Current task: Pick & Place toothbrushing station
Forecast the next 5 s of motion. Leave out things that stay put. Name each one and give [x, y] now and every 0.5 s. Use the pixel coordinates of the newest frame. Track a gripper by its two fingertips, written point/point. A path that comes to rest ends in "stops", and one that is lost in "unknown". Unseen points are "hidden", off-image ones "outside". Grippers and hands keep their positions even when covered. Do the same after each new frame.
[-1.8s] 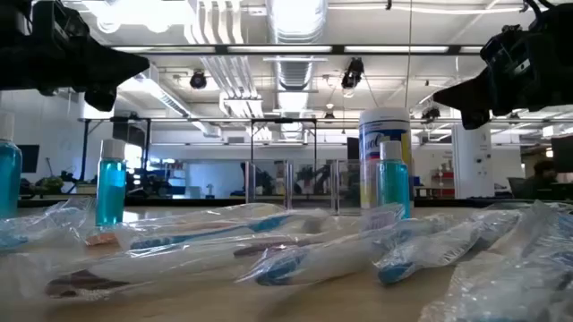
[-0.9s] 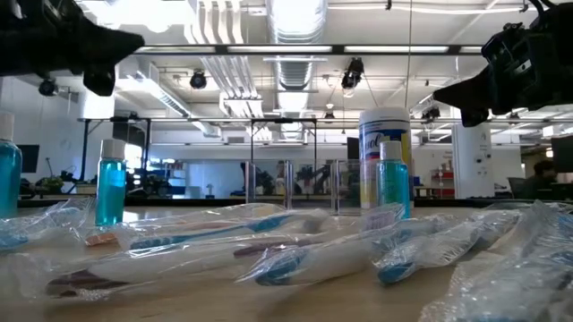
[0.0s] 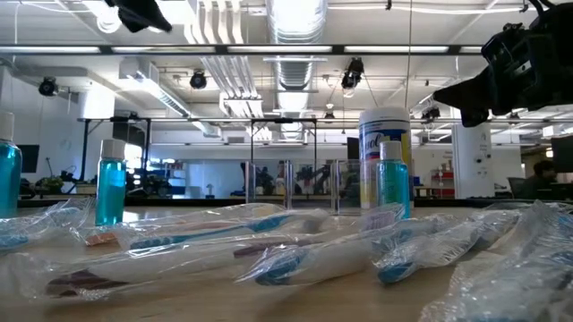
small blue mouthwash bottle: [111, 183] [111, 183] [111, 183] [111, 183] [110, 183] [109, 183] [110, 183] [110, 183] [111, 183] [157, 129] [206, 157]
robot's left gripper: [173, 30]/[172, 29] [152, 61]/[149, 58] [145, 97]/[119, 89] [141, 130]/[109, 125] [138, 139]/[104, 133] [135, 144]/[101, 139] [130, 154]/[95, 150] [139, 154]/[106, 153] [130, 154]/[113, 153] [150, 118]/[135, 116] [223, 35]/[219, 33]

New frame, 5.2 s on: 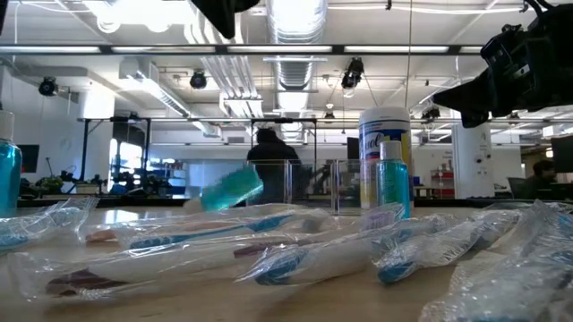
small blue mouthwash bottle: [226, 191] [226, 213] [226, 213] [226, 213] [226, 213] [226, 213] [226, 213] [226, 213] [227, 212] [227, 211] [206, 194]
robot's left gripper: [231, 38]/[231, 38] [229, 87]/[227, 85] [197, 178]/[197, 174] [206, 191]/[211, 186] [208, 190]/[214, 185] [201, 209]/[205, 207] [199, 220]/[202, 221] [206, 219]/[211, 220] [200, 240]/[202, 245] [200, 233]/[200, 235] [188, 199]/[187, 201]

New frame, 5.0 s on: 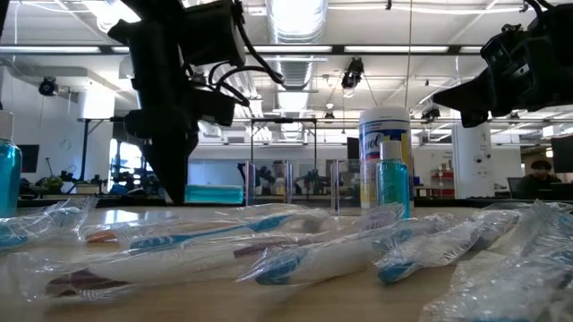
small blue mouthwash bottle: [206, 194] [205, 168] [208, 122] [217, 93] [226, 64] [235, 44] [254, 30] [266, 22] [267, 24] [269, 26] [272, 27]
robot's left gripper: [188, 199]/[187, 201] [188, 173]/[187, 175] [193, 128]/[192, 129] [206, 94]/[206, 98] [219, 49]/[220, 56] [221, 38]/[221, 49] [237, 25]/[237, 36] [248, 19]/[248, 29] [247, 22]/[247, 32] [251, 25]/[251, 35] [255, 26]/[255, 35]
robot's right gripper: [433, 97]/[433, 97] [432, 96]/[431, 96] [426, 61]/[420, 73] [381, 66]/[377, 78] [319, 49]/[320, 63] [296, 22]/[299, 40] [287, 33]/[291, 50] [293, 8]/[291, 32] [292, 8]/[289, 31] [290, 10]/[287, 32] [290, 13]/[288, 24]

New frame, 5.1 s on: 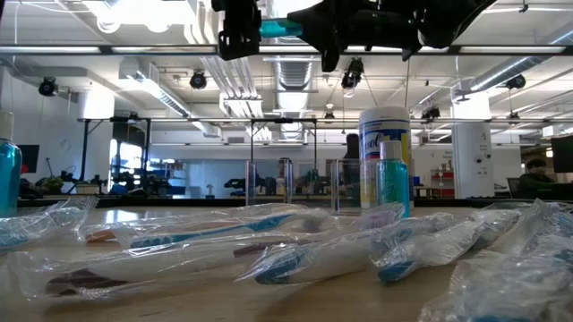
small blue mouthwash bottle: [273, 28] [274, 23] [276, 11] [309, 18] [335, 20] [331, 4] [313, 2] [307, 2] stops
robot's left gripper: [254, 26]/[255, 35] [253, 22]/[255, 38] outside/[245, 15] outside outside outside outside outside outside stops
robot's right gripper: [289, 15]/[288, 23] [289, 14]/[288, 20] [293, 5]/[291, 11] [330, 21]/[328, 25] [358, 10]/[354, 13] outside outside stops

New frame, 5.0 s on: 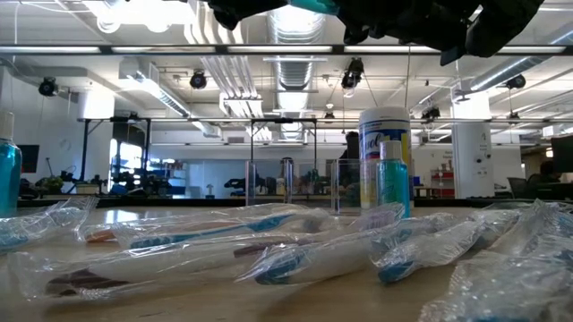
small blue mouthwash bottle: [306, 1] [305, 4] [304, 3] [304, 1] [304, 1] [304, 1] [283, 7] [249, 16] [261, 29] [290, 86] [301, 142]
robot's left gripper: outside outside outside outside outside outside outside [227, 5]/outside [241, 10]/[241, 5] [284, 63]/[283, 60] [295, 123]/[293, 122]
robot's right gripper: outside outside outside outside outside outside outside/[336, 3] [400, 43]/[395, 50] [410, 81]/[410, 81] [412, 91]/[412, 91] [413, 95]/[413, 95]

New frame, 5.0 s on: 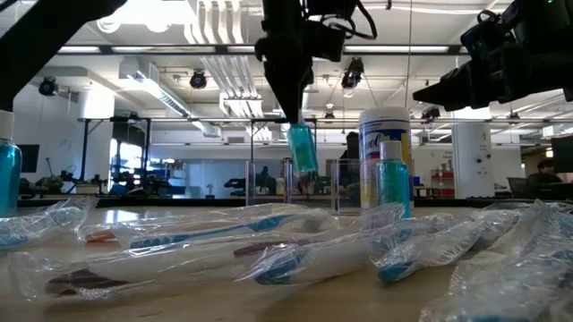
small blue mouthwash bottle: [301, 142] [298, 171] [300, 182] stops
robot's left gripper: [295, 123]/[293, 122] [295, 151]/[292, 152] [295, 166]/[294, 167] [294, 175]/[292, 177] [292, 168]/[290, 170] [274, 116]/[273, 115] [250, 16]/[250, 16] [248, 63]/[248, 63] [292, 117]/[292, 117] [306, 134]/[306, 134] [306, 139]/[306, 139]

